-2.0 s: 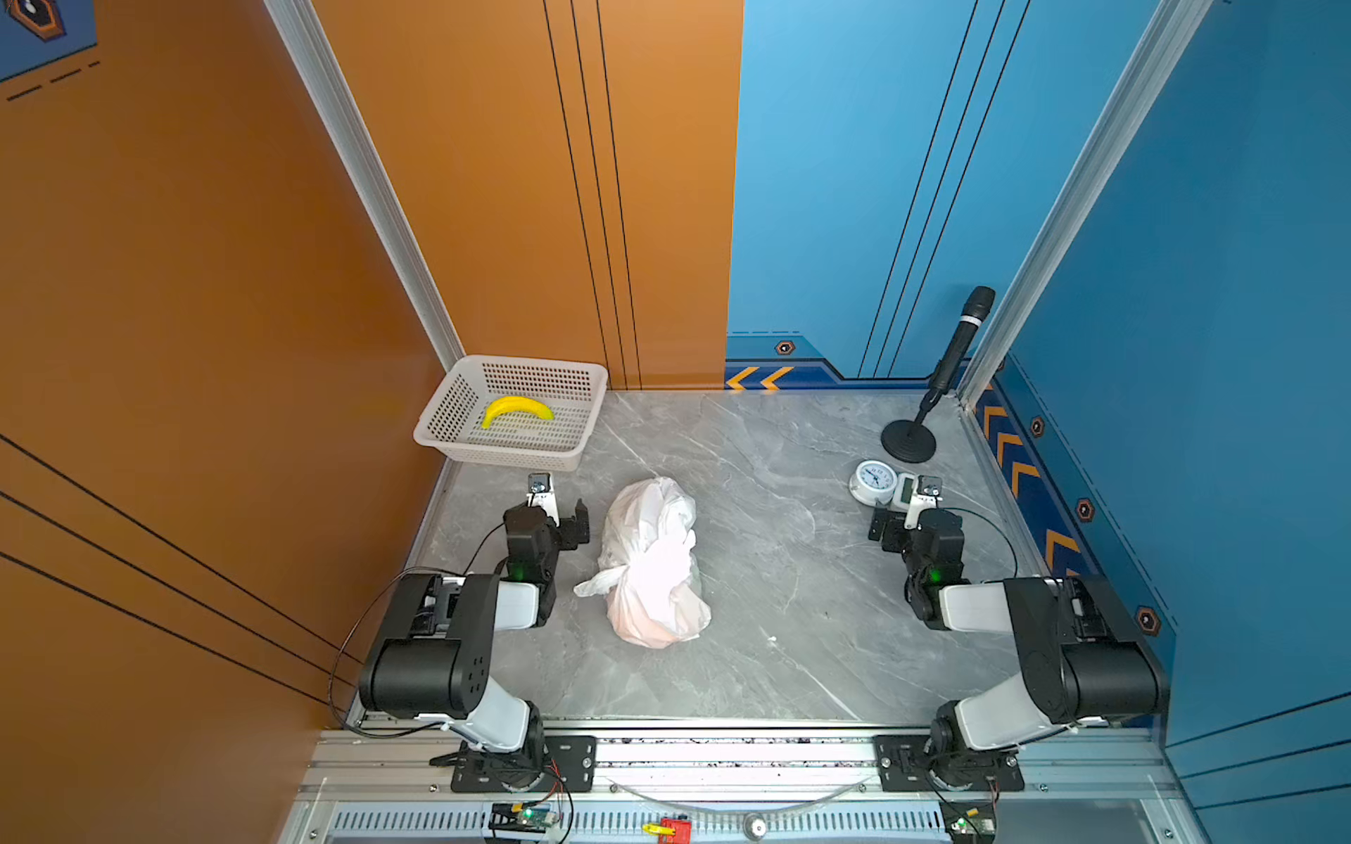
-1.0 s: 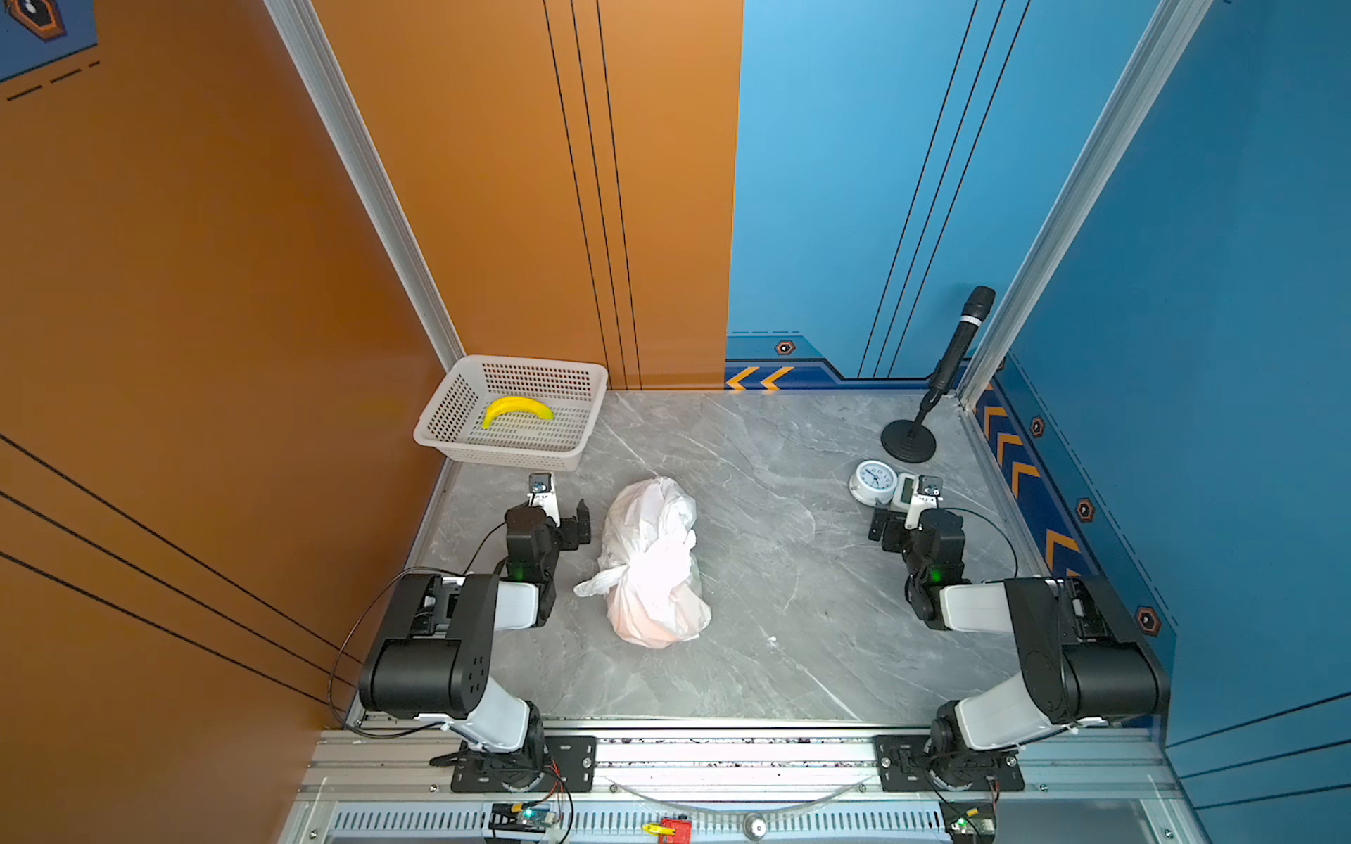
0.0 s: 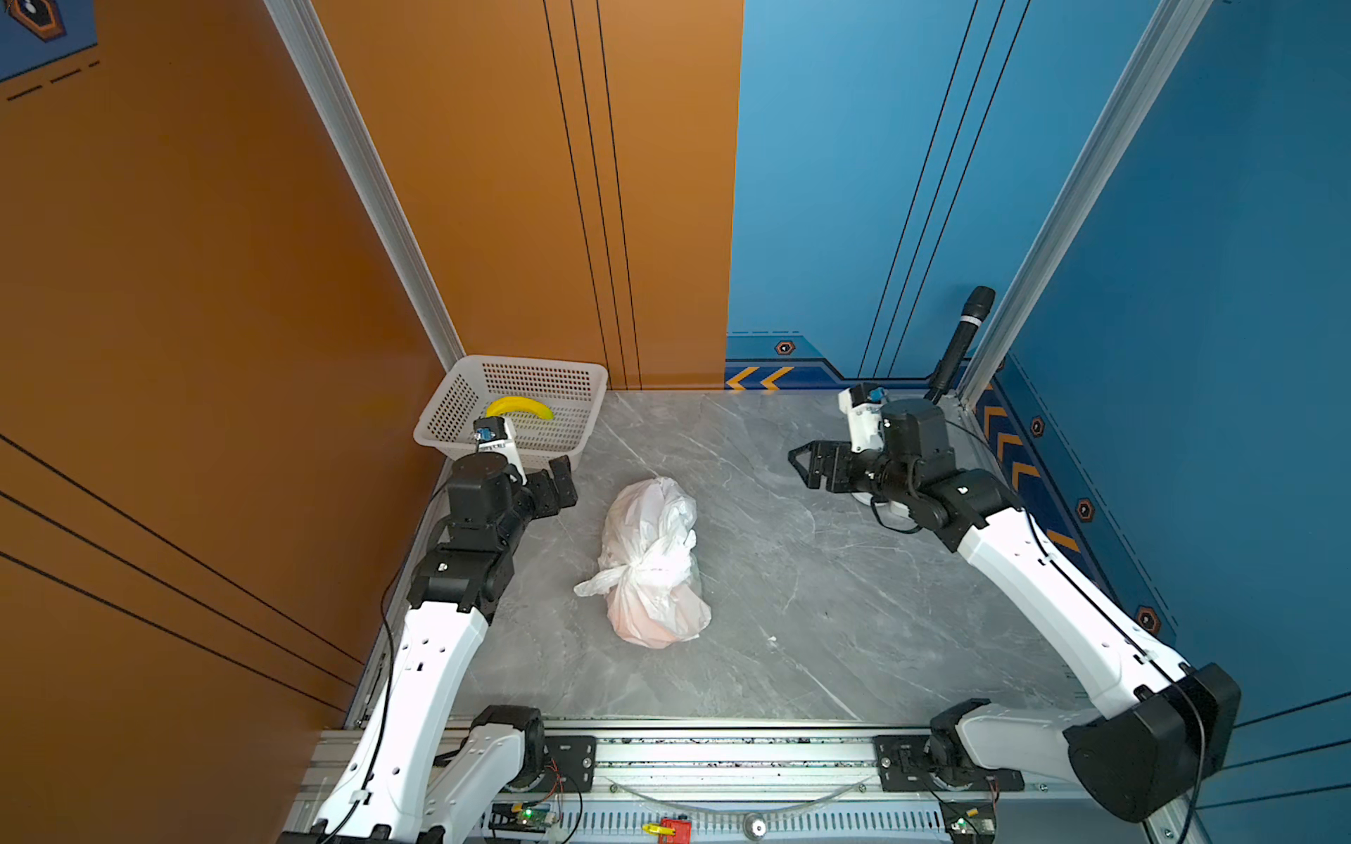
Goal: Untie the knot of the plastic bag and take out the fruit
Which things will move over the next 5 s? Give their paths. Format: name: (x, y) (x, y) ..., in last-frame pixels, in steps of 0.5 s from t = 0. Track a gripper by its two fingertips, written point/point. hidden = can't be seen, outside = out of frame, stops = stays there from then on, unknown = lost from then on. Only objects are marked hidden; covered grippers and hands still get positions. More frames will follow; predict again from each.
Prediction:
robot's left gripper: (513, 473)/(569, 461) (591, 499)/(636, 484) (615, 531)/(646, 517) (633, 537)/(644, 533) (633, 534)/(634, 534) (637, 526)/(637, 526) (638, 511)/(638, 511) (634, 500)/(647, 495) (649, 516)/(672, 508) (663, 527)/(674, 523) (663, 524)/(663, 524)
robot's right gripper: (788, 457)/(830, 458) (698, 562)/(735, 543) (647, 625)/(678, 588) (640, 609)/(659, 588) (671, 587)/(672, 586) (706, 575)/(707, 574) (750, 581)/(758, 576) (722, 568)/(749, 545) (677, 574)/(704, 548) (689, 566)/(700, 557) (698, 563)/(700, 562)

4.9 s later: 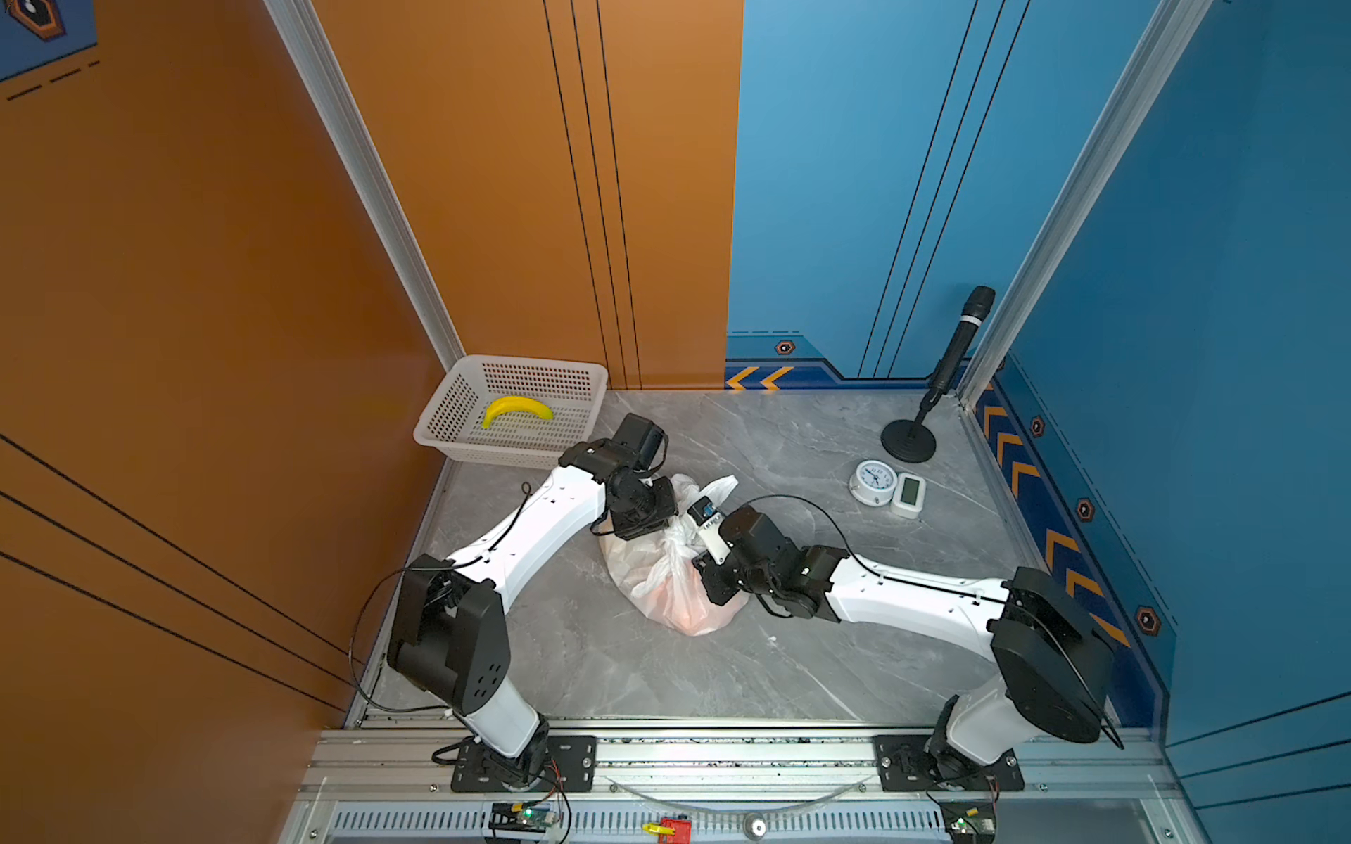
white plastic bag: (673, 559) (680, 559) (690, 556) (709, 555) (719, 556) stops
robot's left gripper: (666, 524)/(666, 524) (654, 526)/(654, 526) (624, 521)/(624, 521) (606, 520)/(606, 520) (601, 506)/(614, 500) (625, 508)/(649, 500) (645, 569)/(676, 559) (668, 549)/(668, 549) (665, 475)/(665, 475) (650, 475)/(664, 467) (611, 496)/(631, 483)
robot's right gripper: (695, 563)/(696, 562) (718, 567)/(719, 566) (760, 563)/(761, 562) (803, 554)/(805, 554) (800, 548)/(820, 544) (731, 531)/(755, 519) (700, 584)/(715, 573) (724, 604)/(727, 601) (764, 650)/(768, 647) (765, 635)/(779, 626) (735, 534)/(770, 518)

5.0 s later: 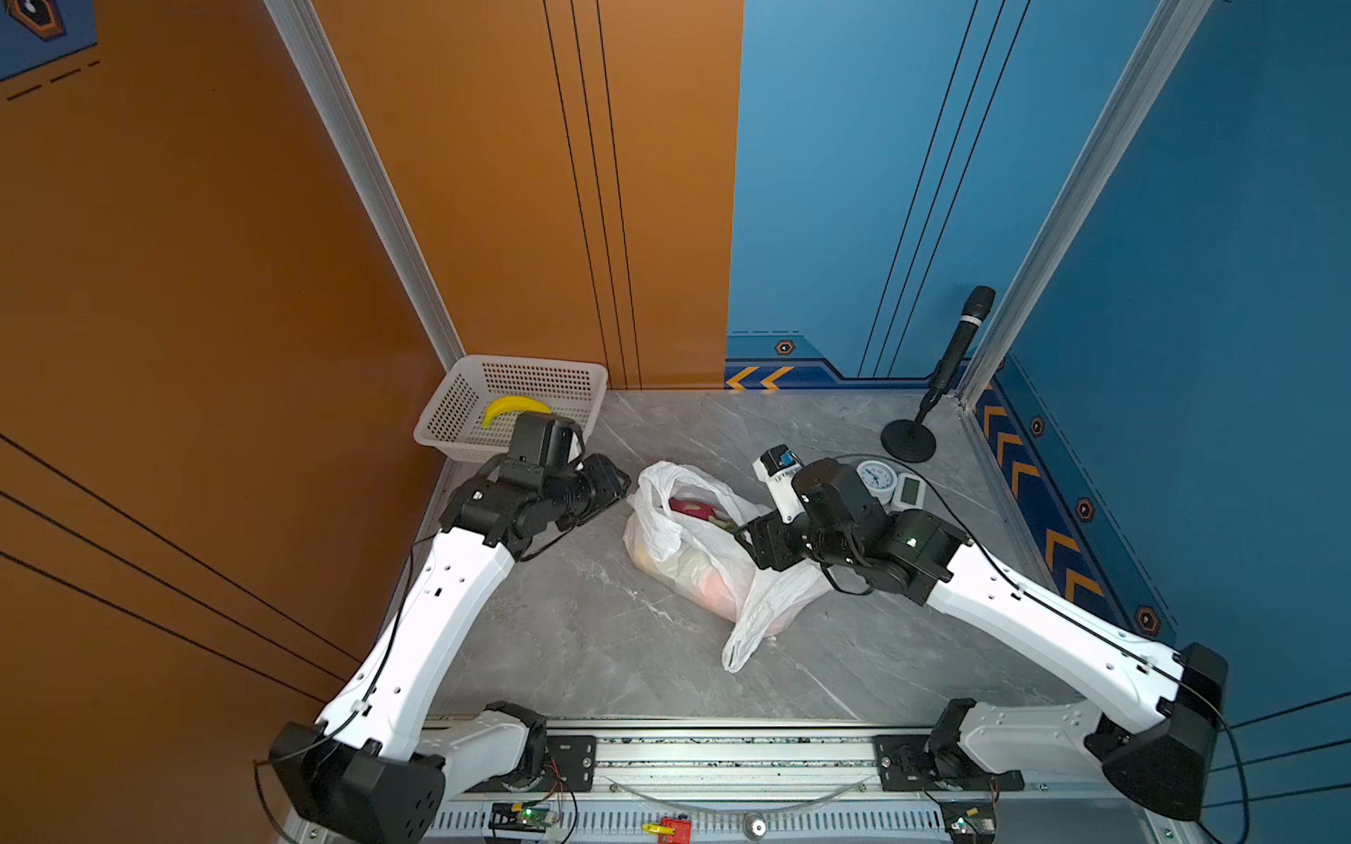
robot's left gripper: (611, 496)/(631, 483) (640, 598)/(661, 586) (686, 565)/(718, 554) (683, 552)/(700, 546) (663, 546)/(663, 546) (621, 556)/(621, 555) (589, 565)/(598, 560) (547, 508)/(586, 495) (596, 461)/(637, 472) (611, 480)/(655, 499) (623, 507)/(663, 529)
robot's right gripper: (735, 534)/(770, 518) (719, 511)/(756, 496) (730, 516)/(740, 512) (725, 522)/(728, 521) (743, 509)/(747, 509) (781, 488)/(785, 487) (801, 483)/(808, 483) (775, 468)/(804, 469) (718, 461)/(753, 458) (692, 495)/(721, 494) (687, 528)/(718, 526)

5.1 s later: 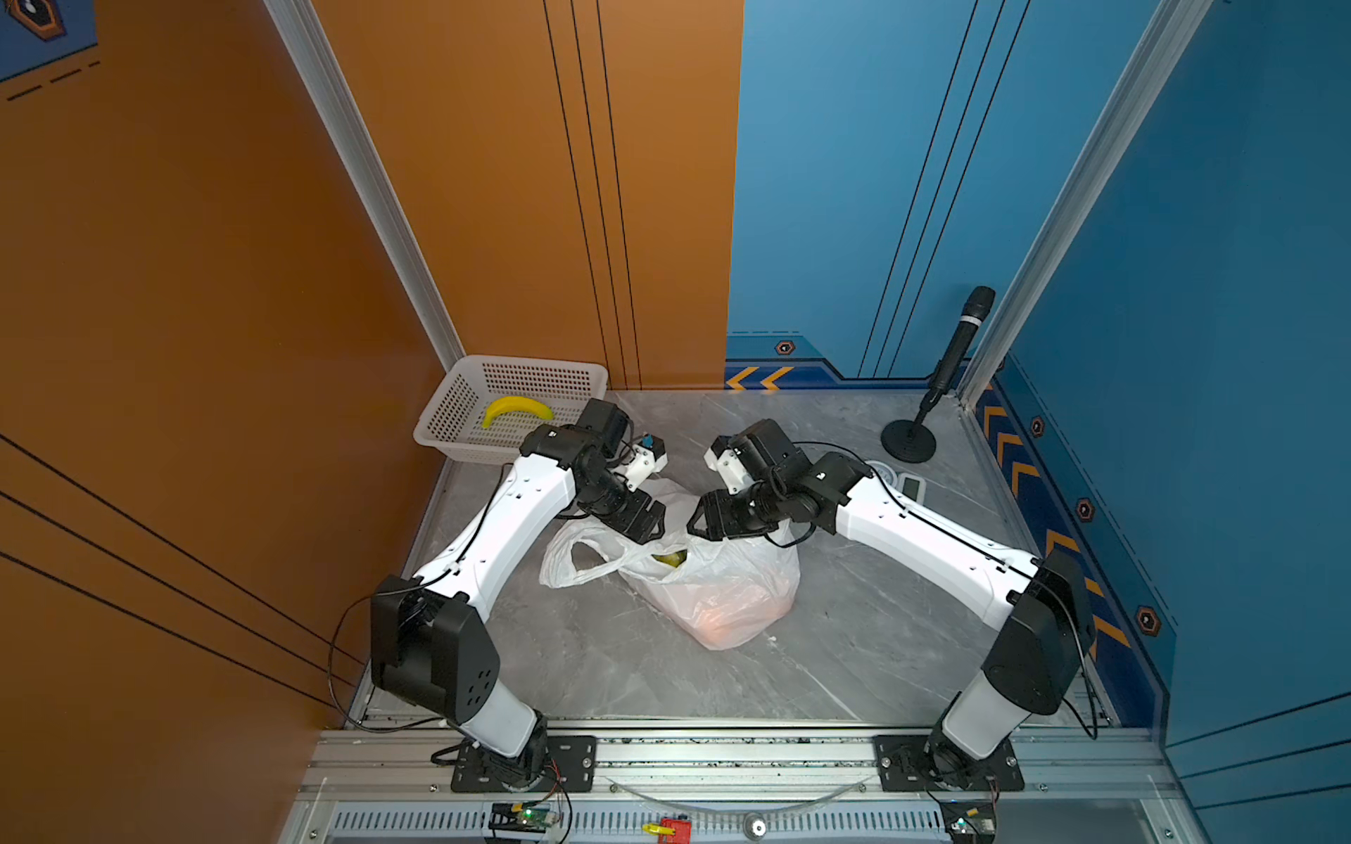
green round fruit: hidden hidden (703, 555) (705, 555) (703, 557) (701, 559) (703, 561) (705, 561) (702, 555) (716, 546) (754, 494)
robot's left gripper: (625, 515)/(662, 535) (651, 521)/(651, 521) (669, 475)/(669, 475) (661, 471)/(679, 474) (638, 464)/(667, 467) (608, 508)/(645, 511) (619, 535)/(662, 550) (642, 547)/(680, 575) (648, 546)/(684, 578) (661, 533)/(697, 564) (689, 504)/(724, 535)
robot's right gripper: (689, 529)/(715, 528) (707, 552)/(710, 551) (754, 657)/(757, 655) (751, 660)/(778, 645) (723, 576)/(759, 561) (695, 543)/(728, 540) (694, 546)/(728, 546) (684, 550)/(719, 551) (684, 545)/(715, 547) (701, 533)/(732, 537) (745, 474)/(763, 494)

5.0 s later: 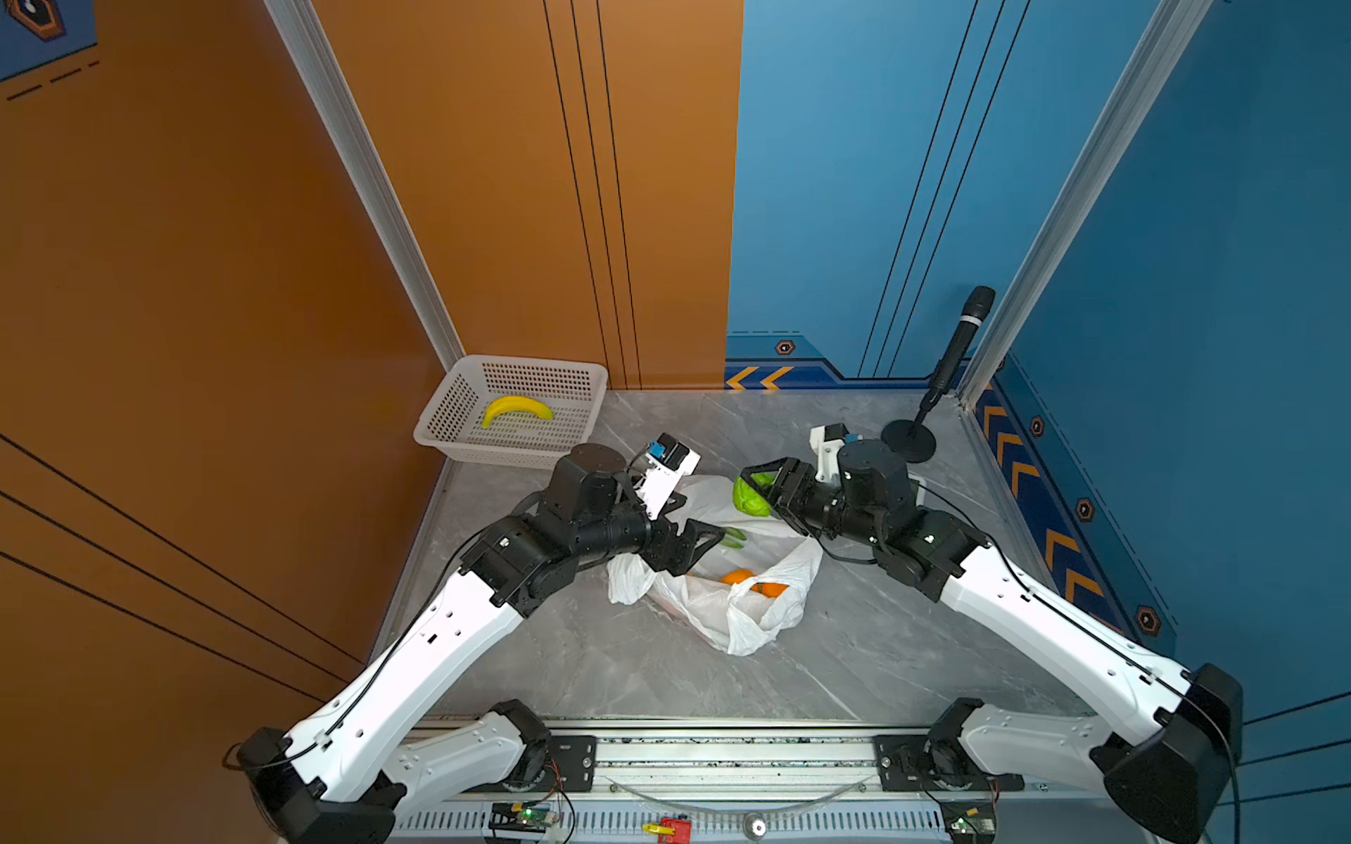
green round fruit: (754, 494) (762, 475) (762, 462) (737, 423) (669, 361) hidden (566, 386) (576, 402) (576, 403) hidden (576, 403)
robot's left gripper: (689, 504)/(724, 535) (728, 463)/(765, 497) (758, 465)/(784, 488) (739, 428)/(769, 445) (647, 362)/(680, 365) (580, 365)/(608, 357) (556, 389)/(577, 373) (570, 413)/(593, 391) (552, 376)/(581, 354) (579, 406)/(619, 388) (615, 514)/(665, 506)
robot's right gripper: (745, 474)/(763, 494) (757, 454)/(764, 483) (760, 455)/(764, 484) (776, 443)/(783, 489) (770, 417)/(798, 453) (748, 402)/(783, 434) (710, 384)/(747, 410) (704, 389)/(742, 415) (711, 424)/(754, 445) (728, 472)/(771, 486) (715, 524)/(747, 528)

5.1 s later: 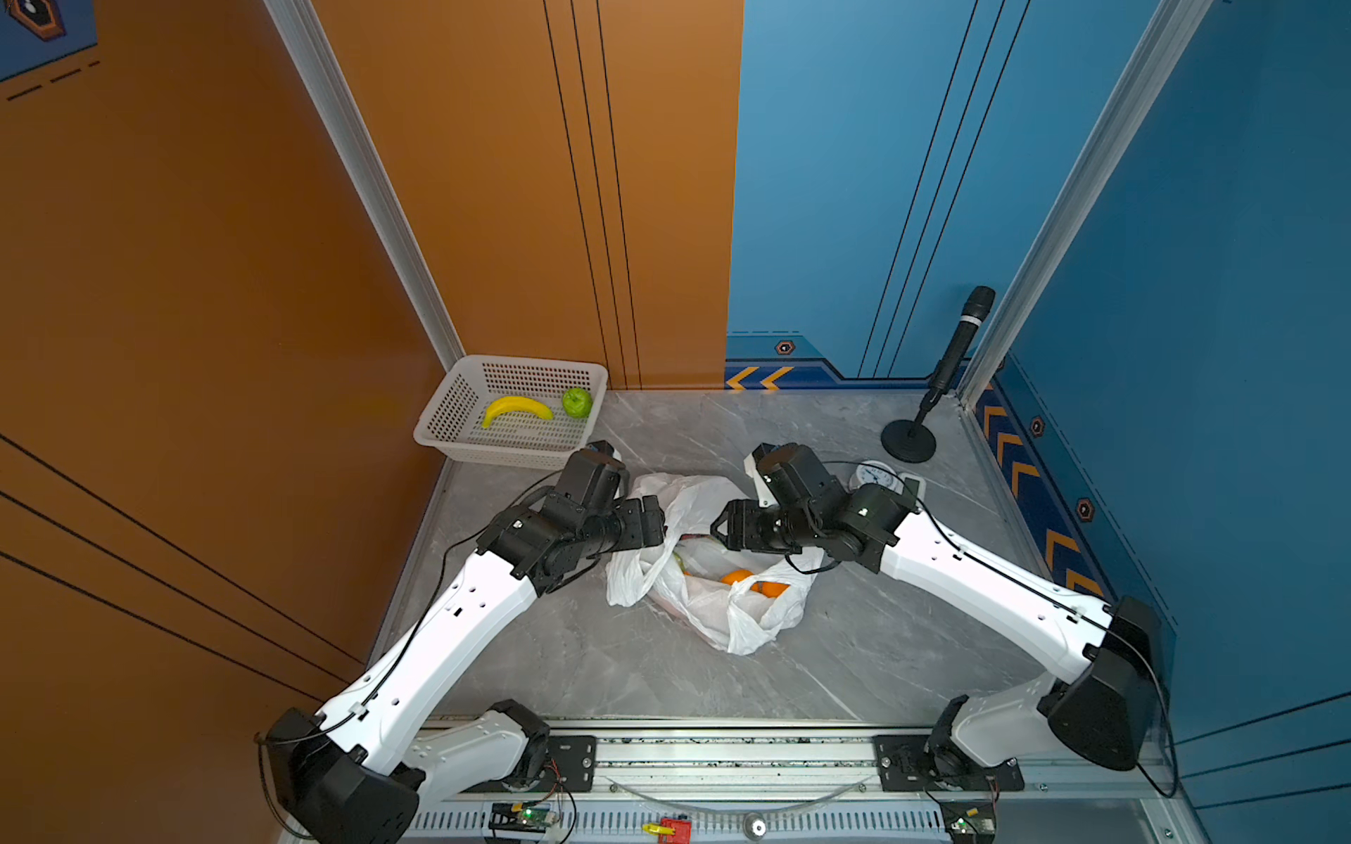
pink dragon fruit: (697, 534) (697, 534) (688, 530) hidden hidden hidden (697, 540) (706, 538) (707, 501) (713, 453) (708, 432)
robot's left gripper: (612, 525)/(662, 518) (636, 544)/(642, 541) (643, 510)/(643, 510) (632, 503)/(632, 503) (627, 506)/(627, 505) (627, 508)/(627, 508) (626, 511)/(626, 511) (625, 512)/(627, 509) (617, 501)/(638, 479) (622, 440)/(652, 422) (683, 423)/(713, 412)
robot's right gripper: (712, 531)/(744, 534) (696, 555)/(724, 554) (681, 545)/(711, 532) (656, 531)/(698, 503) (649, 521)/(690, 495) (662, 523)/(691, 505) (678, 534)/(707, 516) (686, 531)/(716, 516) (692, 474)/(720, 476) (714, 410)/(729, 434) (714, 389)/(718, 421)

